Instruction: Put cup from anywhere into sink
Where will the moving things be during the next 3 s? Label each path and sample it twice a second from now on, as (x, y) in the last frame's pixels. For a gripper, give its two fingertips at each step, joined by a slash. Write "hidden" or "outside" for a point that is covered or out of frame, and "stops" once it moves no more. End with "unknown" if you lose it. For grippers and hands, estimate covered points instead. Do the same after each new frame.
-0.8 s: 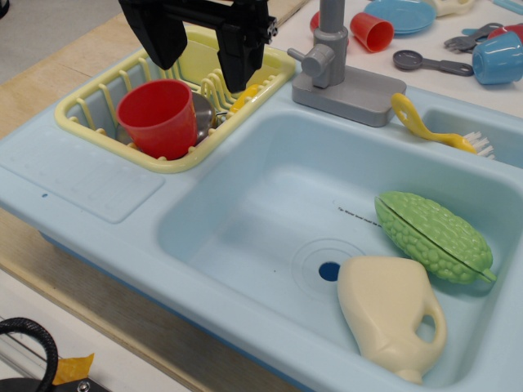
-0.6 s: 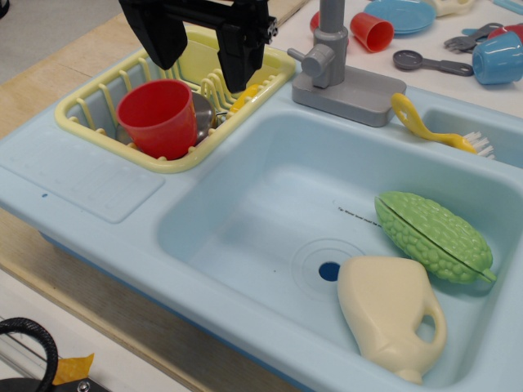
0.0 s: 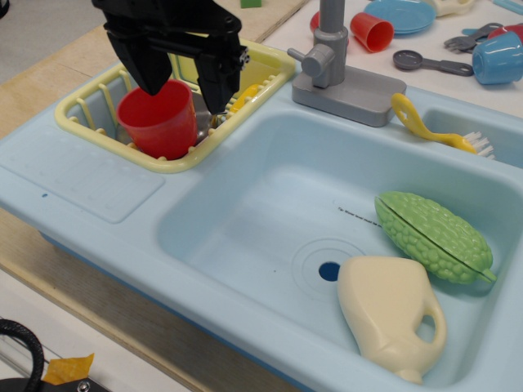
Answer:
red plastic cup: (159, 119) (159, 117) (161, 104) (172, 87) (221, 99) (268, 169) (270, 202)
black robot gripper: (153, 93)/(217, 113) (148, 110)/(203, 127) (160, 98)/(198, 117) (179, 83)/(204, 104) (230, 96)/(257, 118) (277, 164)/(302, 182) (278, 189)/(300, 195)

